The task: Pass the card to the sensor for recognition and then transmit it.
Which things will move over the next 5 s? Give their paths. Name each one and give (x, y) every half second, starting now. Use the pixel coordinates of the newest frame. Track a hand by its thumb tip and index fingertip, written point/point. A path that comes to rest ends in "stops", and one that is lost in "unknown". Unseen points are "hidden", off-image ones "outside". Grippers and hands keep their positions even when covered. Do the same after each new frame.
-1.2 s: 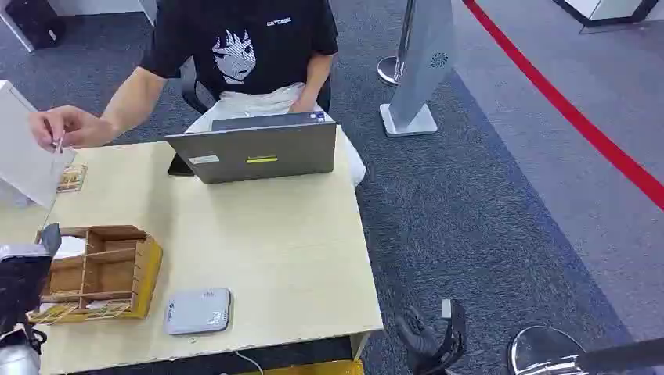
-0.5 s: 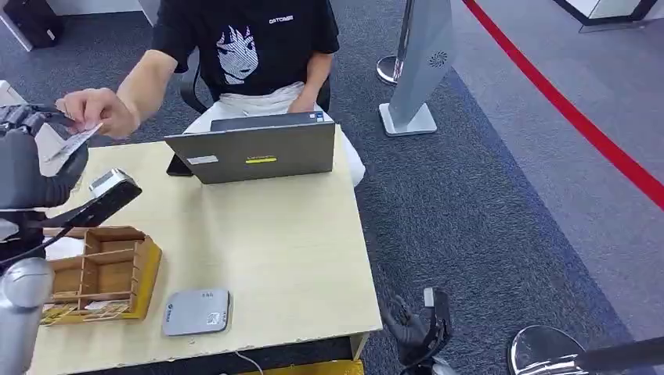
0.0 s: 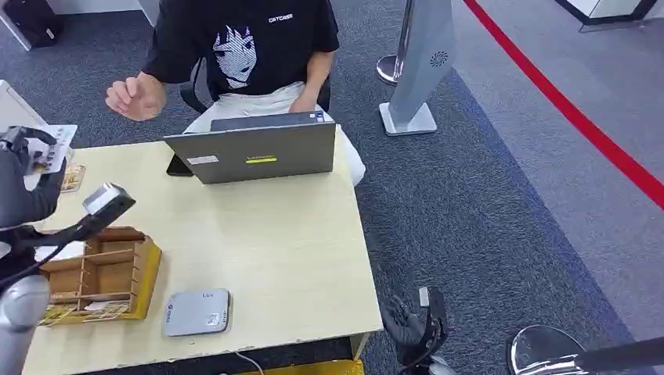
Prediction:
white ID card: (51, 148) (110, 220) (169, 291) (180, 299) (179, 277) (154, 226) (129, 175) (123, 155) (137, 169) stops
left robot hand: (60, 162)/(53, 140) (117, 233)/(114, 211) (174, 304)/(175, 282) (182, 308)/(183, 288) (183, 291)/(187, 268) (152, 253)/(142, 218) (122, 215)/(97, 168) (116, 230)/(87, 171) (127, 309)/(115, 244) (113, 346)/(118, 279) (107, 345)/(107, 278)
right robot hand: (383, 310)/(394, 296) (388, 312)/(398, 300) (392, 314)/(402, 304) (392, 313)/(401, 302) (390, 311)/(398, 301) (388, 317)/(396, 307) (386, 323)/(394, 312) (388, 326)/(396, 316) (397, 326)/(406, 317) (402, 325)/(411, 315) (403, 324)/(411, 313)
human hand on the left: (123, 109)/(109, 93) (159, 118)/(149, 112) (195, 126)/(190, 131) (195, 125)/(191, 131) (195, 125)/(191, 131) (165, 131)/(157, 135) (135, 136)/(122, 139) (128, 144)/(114, 150) (171, 135)/(161, 144) (205, 110)/(199, 118) (204, 112)/(199, 120)

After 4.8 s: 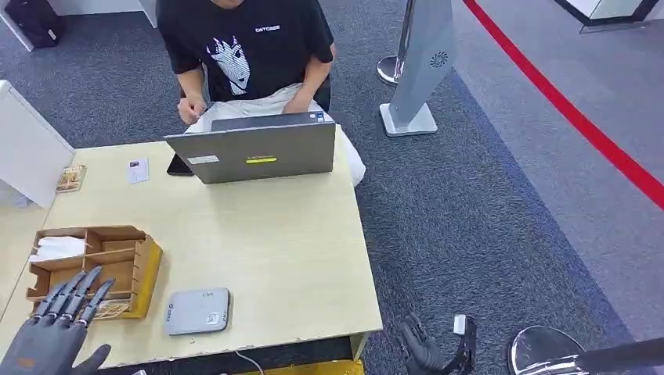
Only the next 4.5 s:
yellow patterned card: (107, 310) (107, 310) (107, 310) (107, 309) (96, 291) (35, 228) (11, 163) (40, 170) (67, 180) (68, 179)
left robot hand: (108, 347)/(112, 280) (106, 339)/(101, 274) (108, 329)/(97, 272) (111, 321)/(105, 280) (97, 299)/(95, 277) (48, 229)/(48, 218) (9, 171)/(4, 157) (30, 204)/(0, 184) (10, 252)/(0, 228) outside
right robot hand: (404, 324)/(412, 314) (402, 324)/(410, 312) (400, 323)/(408, 312) (398, 322)/(406, 311) (397, 323)/(406, 311) (395, 324)/(405, 314) (387, 323)/(396, 310) (386, 323)/(396, 313) (401, 336)/(410, 324) (410, 341)/(419, 329)
human hand on the left: (200, 111)/(195, 119) (205, 114)/(200, 121) (204, 115)/(199, 122) (204, 114)/(200, 121) (204, 114)/(200, 121) (170, 93)/(161, 99) (20, 154)/(19, 166) (46, 156)/(36, 163) (80, 173)/(65, 181) (84, 177)/(71, 190)

